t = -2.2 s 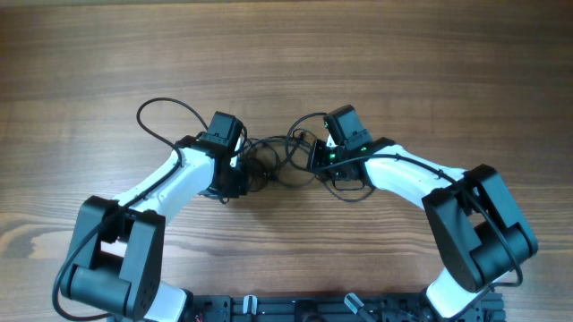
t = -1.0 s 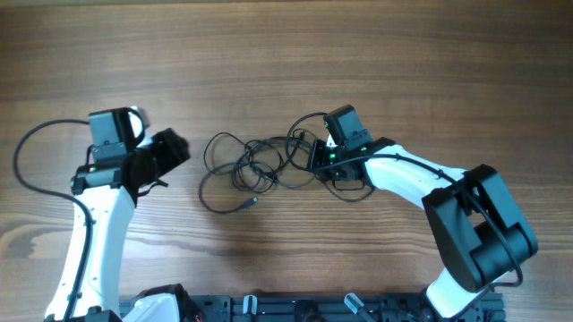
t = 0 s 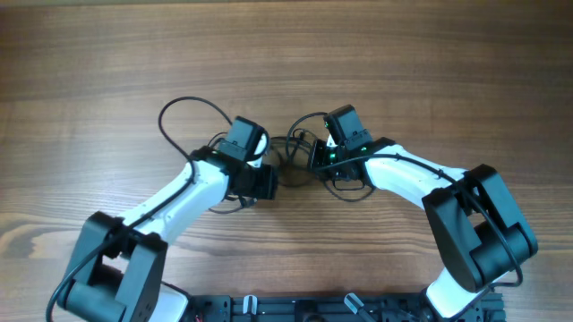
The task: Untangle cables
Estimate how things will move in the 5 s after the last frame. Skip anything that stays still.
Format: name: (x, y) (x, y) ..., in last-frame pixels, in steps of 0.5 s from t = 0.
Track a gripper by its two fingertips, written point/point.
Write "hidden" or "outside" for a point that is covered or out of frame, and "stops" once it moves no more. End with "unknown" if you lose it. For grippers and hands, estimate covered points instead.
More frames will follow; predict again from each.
black cable with silver USB plug: (295, 165) (295, 165) (289, 158) (283, 157) (288, 161) stops
thick dark cable with blue plug: (261, 174) (263, 174) (273, 166) (273, 166) (269, 174) (269, 174) (269, 174) (269, 174) (269, 174) (269, 174) (269, 167)
robot's left gripper: (252, 184)/(276, 187) (263, 187)/(263, 187) (210, 123)/(210, 123) (133, 117)/(139, 113) (162, 119)/(179, 112) (248, 150)/(264, 146) (267, 170)/(286, 162) (266, 166)/(283, 157) (271, 167)/(288, 159) (275, 175)/(291, 168) (279, 170)/(279, 170)

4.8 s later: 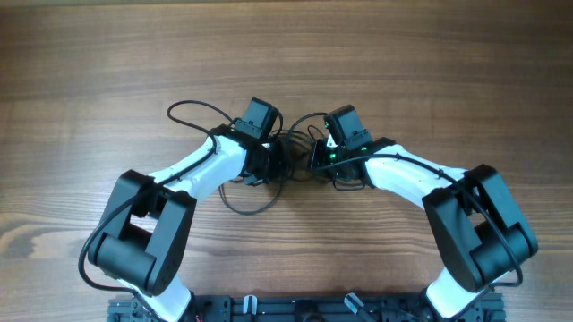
black cable with silver USB plug: (288, 161) (290, 156) (292, 155) (298, 154) (306, 134) (309, 129) (309, 129) (309, 130) (309, 133) (329, 116) (353, 120)
thin black cable: (279, 157) (277, 150) (278, 149) (279, 149) (290, 140) (297, 134) (297, 134) (297, 134) (295, 137) (272, 147) (268, 148)
thick dark cable with blue plug: (269, 174) (270, 157) (254, 148) (250, 153) (260, 157) (265, 157) (267, 157) (265, 156) (263, 156) (267, 166) (260, 169)
robot's left gripper: (282, 172)/(283, 172) (262, 142)/(262, 141) (154, 108)/(154, 107) (153, 133)/(157, 126) (184, 136)/(191, 129) (232, 140)/(252, 130) (256, 134)/(270, 123) (261, 126)/(274, 115) (275, 133)/(275, 133) (218, 156)/(218, 156) (208, 157)/(208, 157)
robot's right gripper: (310, 164)/(310, 164) (310, 164)/(311, 164) (310, 164)/(311, 164) (305, 164)/(305, 164) (307, 106)/(307, 106) (304, 97)/(304, 97) (304, 99)/(305, 98) (305, 100)/(305, 100) (308, 105)/(309, 105) (411, 85)/(411, 85) (458, 97)/(459, 97)

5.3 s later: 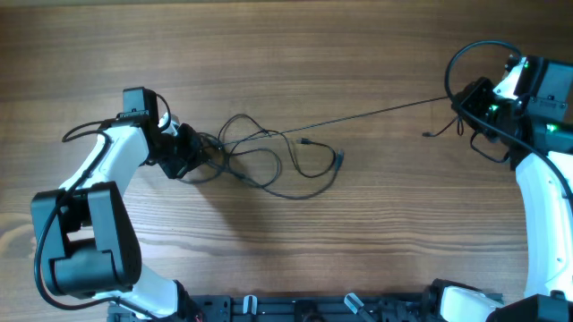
black cable with silver USB plug: (367, 122) (349, 152) (328, 157) stops
robot's left gripper: (208, 158)/(208, 158) (206, 154)/(206, 154) (231, 149)/(231, 149) (229, 158)/(229, 158) (228, 158)/(228, 158) (228, 158)/(228, 158) stops
robot's right gripper: (459, 97)/(459, 97) (434, 89)/(450, 97) (390, 111)/(406, 116) (319, 160)/(340, 165) (305, 174)/(333, 181) (303, 190)/(329, 189) (298, 170)/(321, 163) (285, 194)/(307, 178) (286, 199)/(302, 179) (296, 207)/(309, 193) (308, 197)/(308, 197)

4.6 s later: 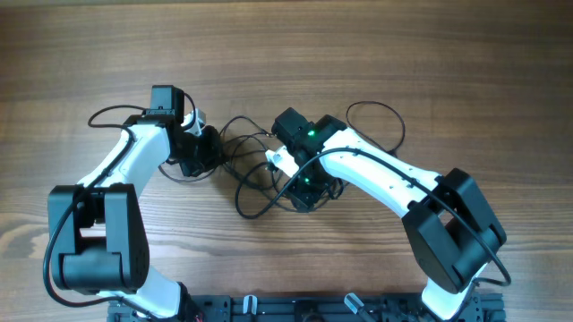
black cable with silver USB plug: (328, 157) (327, 159) (322, 152) (345, 125) (423, 143) (448, 145) (472, 147) (490, 147) (476, 137) (462, 127) (449, 118)
robot's right gripper: (298, 207)/(309, 194) (312, 193)/(313, 193) (321, 148)/(322, 147) (399, 99)/(399, 99) (459, 95)/(459, 95) (512, 98)/(512, 98) outside (526, 69)/(547, 88) (480, 89)/(508, 110) (467, 134)/(499, 167) (451, 154)/(470, 188)

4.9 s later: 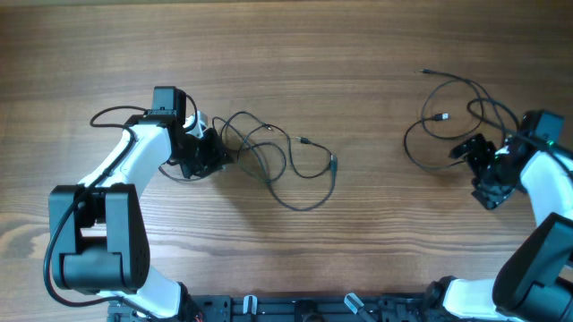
black cable with silver USB plug: (450, 119) (446, 114) (489, 120) (520, 131) (530, 137) (530, 140) stops
thin black cable: (268, 145) (268, 145) (268, 145) (268, 145) (269, 145) (271, 145) (273, 145) (287, 142) (308, 141) (313, 142) (313, 143)
thick dark cable with blue plug: (274, 172) (274, 172) (274, 172) (274, 172) (274, 171) (276, 171) (277, 170) (288, 165) (303, 159) (307, 159) (308, 159)
robot's left gripper: (225, 165)/(232, 160) (225, 166)/(232, 162) (225, 168)/(232, 163) (225, 168)/(232, 163) (229, 149)/(229, 149) (228, 127)/(239, 124) (226, 137)/(240, 129) (260, 116)/(261, 116) (312, 115)/(312, 115) stops
robot's right gripper: (450, 156)/(472, 191) (469, 138)/(469, 138) (555, 130)/(555, 130) (560, 111)/(563, 144) (481, 109)/(501, 143) (395, 110)/(425, 127) (350, 127)/(386, 133) (339, 130)/(375, 136) (335, 124)/(369, 135) (323, 132)/(350, 159) (316, 131)/(337, 164)

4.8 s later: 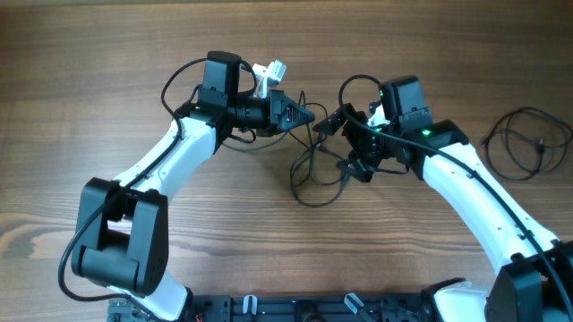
thin black cable: (313, 143) (313, 143) (313, 143) (313, 145) (347, 161) (457, 100) (449, 98) (553, 116) (528, 138) (523, 144) (513, 157)
thick dark cable with blue plug: (308, 159) (308, 159) (308, 159) (308, 161) (283, 156) (256, 163) (269, 168) (283, 175) stops
robot's left gripper: (313, 118)/(313, 118) (313, 118)/(313, 118) (313, 118)/(313, 118) (311, 124)/(311, 124) (246, 150)/(246, 150) (204, 148)/(205, 148) (250, 154)/(250, 154) (262, 162)/(262, 162) stops
robot's right gripper: (315, 129)/(337, 163) (323, 132)/(337, 159) (315, 132)/(324, 151) (321, 144)/(321, 144) (400, 142)/(400, 142) (487, 55)/(487, 55) (501, 34)/(502, 34) outside (565, 69)/(566, 70) (560, 102)/(560, 102) (545, 115)/outside

